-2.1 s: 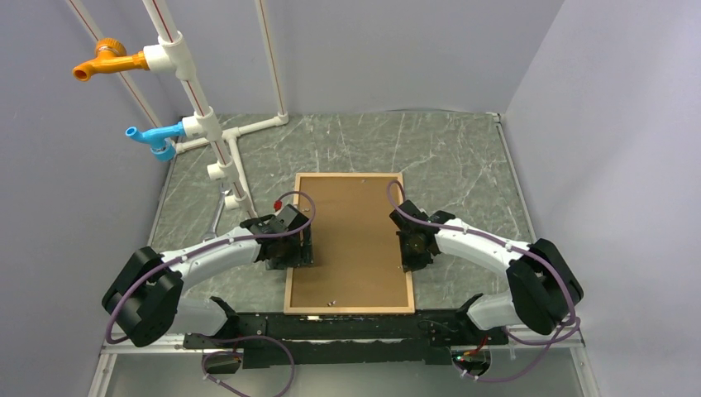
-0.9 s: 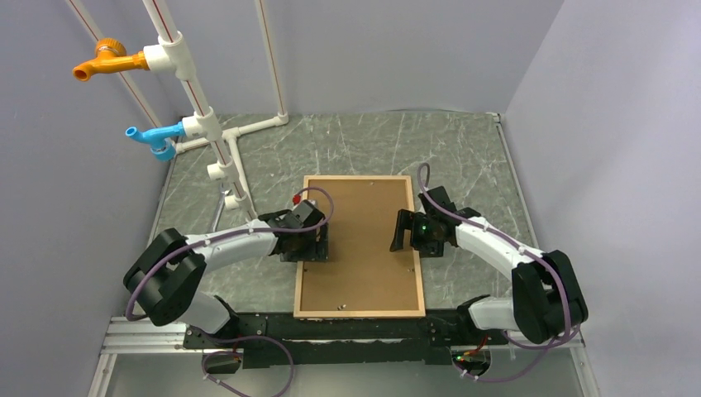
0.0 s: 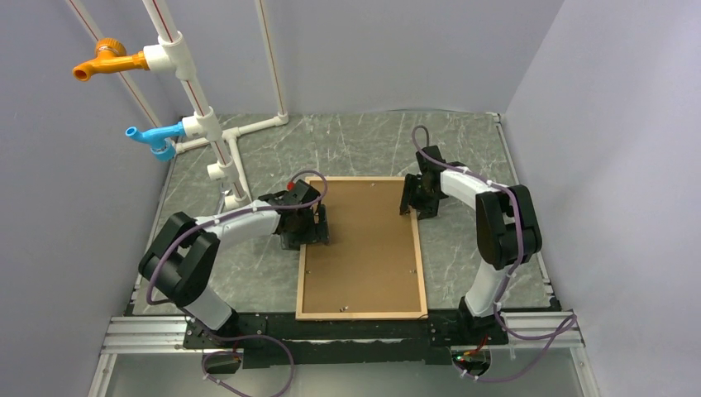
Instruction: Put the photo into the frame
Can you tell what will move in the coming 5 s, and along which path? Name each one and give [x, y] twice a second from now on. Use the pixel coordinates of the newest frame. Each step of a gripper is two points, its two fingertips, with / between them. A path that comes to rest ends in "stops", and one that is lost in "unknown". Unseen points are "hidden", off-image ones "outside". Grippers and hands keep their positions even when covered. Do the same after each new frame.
robot's left gripper: [300, 248]/[327, 243] [301, 248]/[327, 243] [299, 247]/[326, 243] [303, 220]/[330, 217] [297, 215]/[320, 213] [304, 213]/[317, 213] [296, 217]/[317, 216] [298, 217]/[316, 217] [300, 210]/[314, 210] [291, 206]/[310, 205] [303, 206]/[305, 206]

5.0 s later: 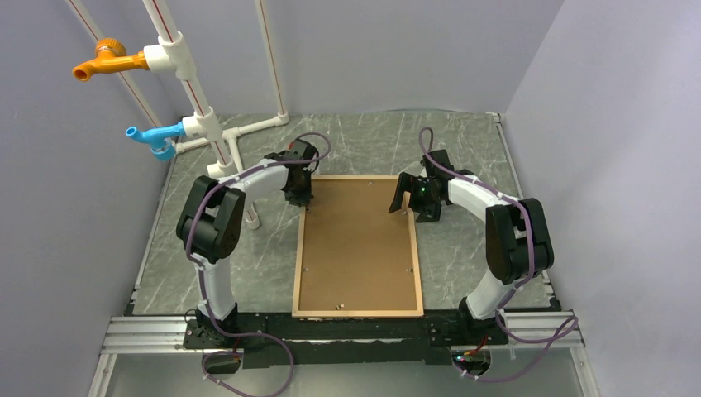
wooden picture frame with photo: [357, 245] [357, 245] [357, 245] [357, 245] [358, 243] [360, 240] [362, 237] [355, 240] [346, 242] [343, 241] [351, 242]
robot's left gripper: [302, 206]/[306, 206] [302, 206]/[306, 206] [293, 212]/[309, 210] [297, 208]/[312, 207] [303, 208]/[305, 208] [295, 219]/[315, 217] [313, 213]/[332, 212] [335, 183]/[357, 184] [322, 206]/[354, 210] [280, 283]/[309, 277] [296, 288]/[308, 284]
robot's right gripper: [390, 211]/[416, 220] [390, 211]/[416, 220] [389, 211]/[415, 220] [389, 211]/[414, 221] [389, 212]/[414, 221] [390, 217]/[416, 226] [394, 241]/[421, 249] [376, 266]/[403, 273] [365, 261]/[391, 268] [366, 243]/[392, 249] [386, 228]/[410, 238]

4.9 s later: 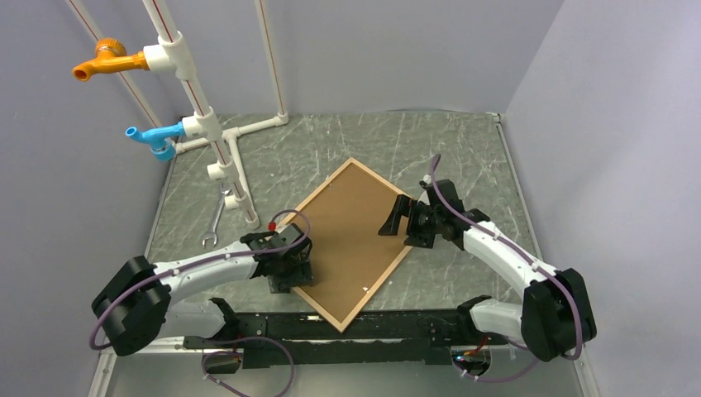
wooden picture frame with photo: [343, 241] [375, 245] [396, 247] [396, 247] [386, 246] stops
robot's left gripper: [290, 290]/[311, 283] [320, 253]/[324, 253] [301, 226]/[323, 226] [317, 235]/[324, 235] [311, 241]/[312, 241] [287, 247]/[316, 243] [297, 229]/[321, 225] [306, 225]/[313, 225] [304, 226]/[312, 225] [298, 228]/[316, 226] [307, 229]/[309, 229]
robot's right gripper: [380, 232]/[404, 241] [407, 219]/[431, 232] [435, 215]/[460, 232] [442, 214]/[466, 232] [443, 218]/[468, 235] [441, 224]/[465, 242] [437, 230]/[461, 248] stops

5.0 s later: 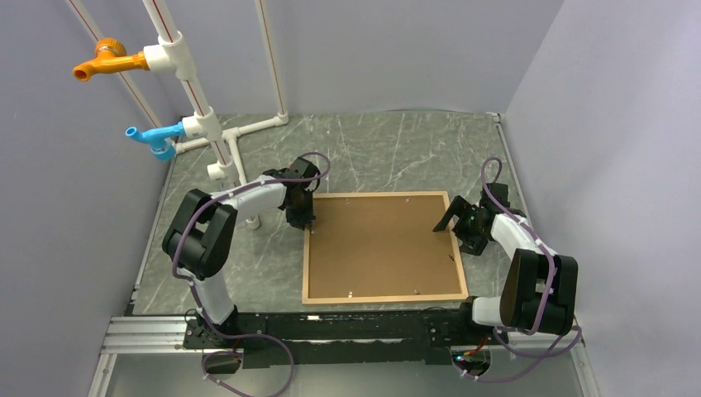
wooden picture frame with photo: [382, 247] [382, 247] [382, 247] [375, 245] [357, 235] [353, 234] stops
robot's left gripper: [307, 229]/[309, 229] [304, 229]/[312, 229] [294, 245]/[318, 242] [298, 250]/[321, 247] [280, 230]/[308, 230] [289, 222]/[320, 224] [304, 228]/[332, 226] [308, 234]/[336, 232] stops
robot's right gripper: [435, 229]/[458, 247] [435, 229]/[458, 248] [436, 230]/[460, 248] [424, 232]/[449, 247] [404, 231]/[429, 243] [406, 244]/[433, 252] [410, 253]/[431, 256] [416, 247]/[427, 248] [414, 248]/[429, 249] [423, 250]/[425, 250] [416, 248]/[431, 249]

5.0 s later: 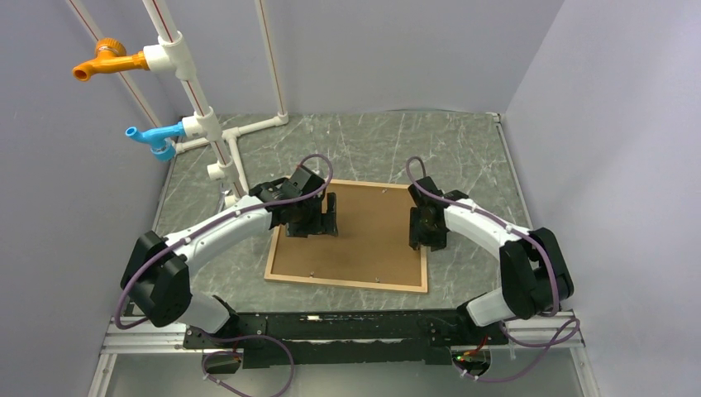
wooden picture frame with photo: [349, 234] [349, 231] [347, 224] [346, 217] [344, 210] [337, 202] [334, 195] [331, 190] [337, 189] [339, 191] [343, 197]
robot's left gripper: [308, 235]/[336, 234] [325, 242]/[351, 249] [349, 259]/[369, 286] [348, 251]/[364, 279] [349, 243]/[356, 256] [344, 235]/[347, 241] [336, 231]/[341, 238] [318, 231]/[324, 238] [318, 243]/[323, 251] [322, 248]/[327, 256] [321, 250]/[326, 258]
robot's right gripper: [416, 247]/[431, 249] [412, 261]/[426, 263] [417, 254]/[418, 254] [421, 236]/[422, 236] [419, 233]/[420, 233] [407, 204]/[434, 210] [412, 182]/[440, 176] [403, 186]/[428, 154] [391, 223]/[394, 176] [361, 237]/[353, 194] [358, 232]/[353, 215]

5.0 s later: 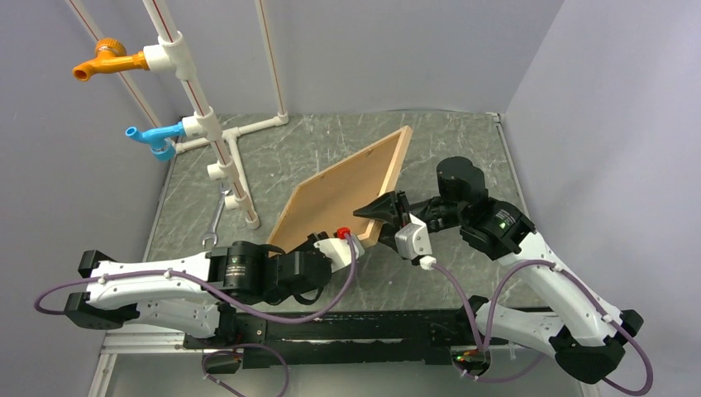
wooden picture frame with photo: [343, 197] [346, 207] [348, 216] [344, 214] [341, 207] [345, 193] [346, 175] [348, 176] [361, 182] [362, 184] [362, 196]
robot's left gripper: [320, 249]/[325, 258] [322, 242]/[338, 267] [306, 224]/[333, 256] [296, 223]/[324, 253] [298, 225]/[328, 253] [297, 226]/[327, 252] [298, 230]/[328, 256] [295, 236]/[327, 257] [319, 238]/[352, 256] [344, 240]/[375, 255] [326, 247]/[357, 256]
robot's right gripper: [359, 232]/[354, 216] [364, 236]/[360, 221] [375, 242]/[372, 231] [392, 241]/[391, 230] [404, 230]/[407, 220] [405, 216]/[409, 207] [399, 197]/[404, 190] [402, 191]/[407, 187] [417, 206]/[421, 205] [415, 215]/[418, 216] [417, 233]/[432, 244]

